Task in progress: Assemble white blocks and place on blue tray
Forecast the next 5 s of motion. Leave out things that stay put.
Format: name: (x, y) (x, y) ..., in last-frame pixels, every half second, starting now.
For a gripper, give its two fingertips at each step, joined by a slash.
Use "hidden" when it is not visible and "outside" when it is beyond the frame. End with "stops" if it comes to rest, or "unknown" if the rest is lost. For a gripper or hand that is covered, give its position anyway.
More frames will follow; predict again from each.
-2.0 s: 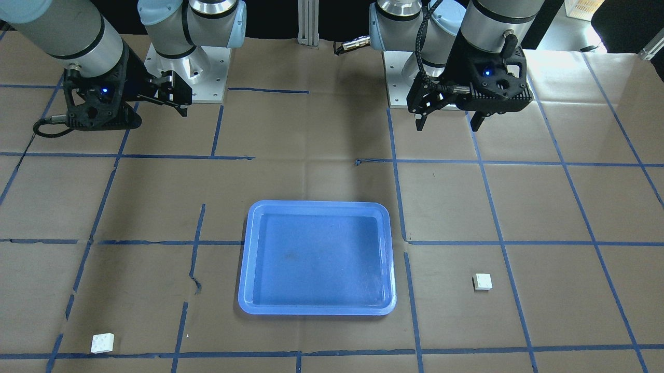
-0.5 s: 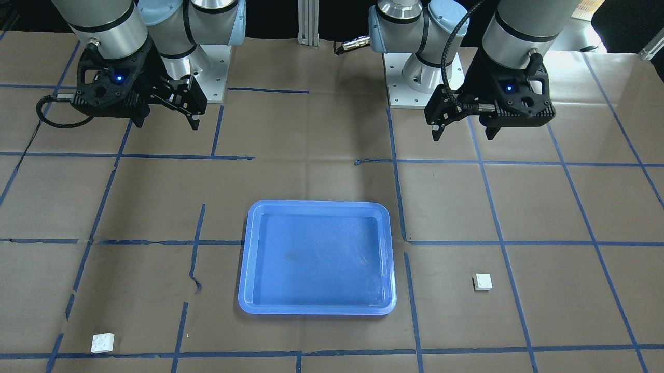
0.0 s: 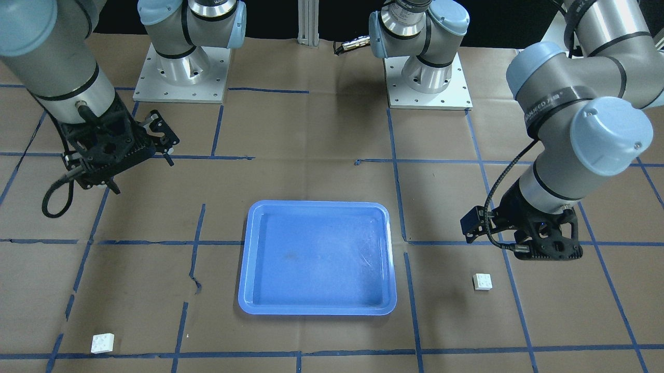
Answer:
white block: (482, 282) (482, 282) (482, 282) (482, 282) (482, 283) (455, 275) (410, 261) (364, 248) (340, 243) (333, 245) (330, 247)
white block: (103, 343) (103, 343) (103, 343) (103, 343) (103, 343) (101, 343) (97, 342) (93, 341) (110, 321) (145, 284) (181, 259)
robot's left gripper: (512, 235)/(467, 235) (504, 271)/(464, 271) (495, 280)/(458, 280) (493, 281)/(464, 280) (486, 283)/(472, 281) (452, 277)/(437, 270) (383, 262)/(375, 249) (351, 245)/(350, 231) (335, 247)/(335, 233) (330, 253)/(330, 240) (330, 255)/(329, 238)
robot's right gripper: (172, 161)/(122, 184) (127, 216)/(92, 261) (71, 289)/(50, 347) (70, 320)/outside (91, 331)/outside (101, 325)/(95, 371) (104, 334)/(102, 356) (96, 337)/(93, 355) (102, 317)/(100, 336) (142, 275)/(139, 291) (190, 245)/(188, 261)

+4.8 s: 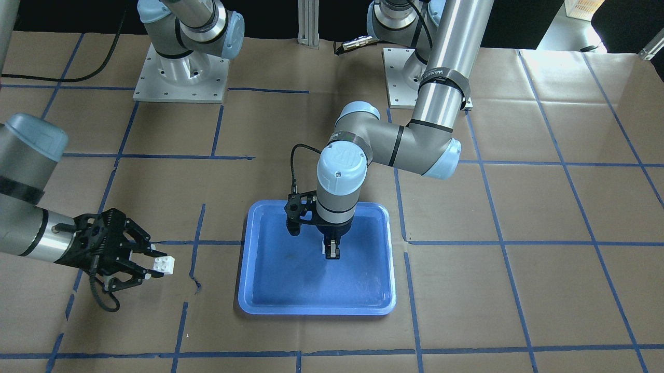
white block: (163, 265) (200, 253) (237, 241) (274, 230) (294, 229) (310, 231) (311, 238) (313, 244) stops
robot's left gripper: (330, 254)/(329, 240) (331, 257)/(330, 234) (361, 244)/(356, 220) (398, 195)/(388, 169) (417, 159)/(400, 135) (436, 152)/(402, 140) (449, 145)/(399, 139) (452, 133)/(401, 130) stops
robot's right gripper: (165, 259)/(163, 275) (212, 237)/(210, 252) (235, 230)/(233, 245) (276, 224)/(274, 238) (307, 222)/(306, 235) (311, 224)/(310, 237) (312, 229)/(311, 242) (314, 239)/(313, 251) stops

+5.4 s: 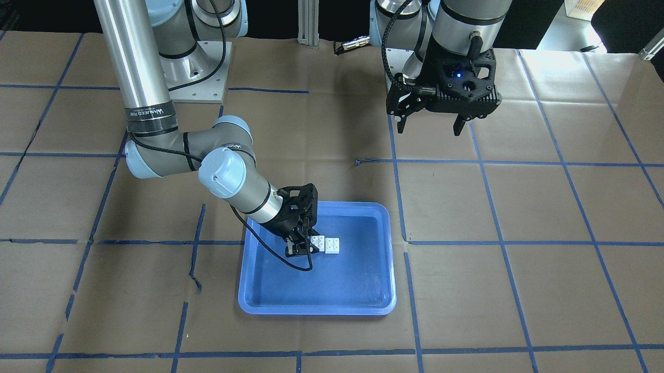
robot's right gripper: (318, 238)/(318, 250) (319, 238)/(318, 251) (319, 240)/(319, 253) (319, 240)/(319, 253) (319, 240)/(319, 253) (320, 240)/(319, 253) (320, 240)/(319, 253) (320, 238)/(319, 254) (317, 230)/(313, 262) (292, 222)/(282, 259) (250, 205)/(221, 241)

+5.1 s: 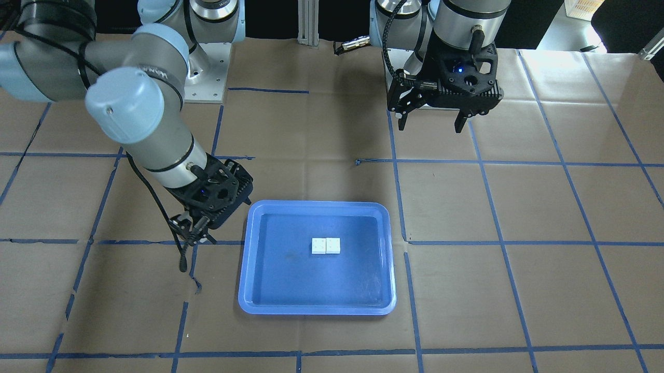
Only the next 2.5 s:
robot's right gripper: (242, 200)/(207, 234) (200, 161)/(148, 172) (190, 124)/(137, 125) (179, 122)/(127, 123) (192, 122)/(138, 124) (190, 129)/(135, 131)

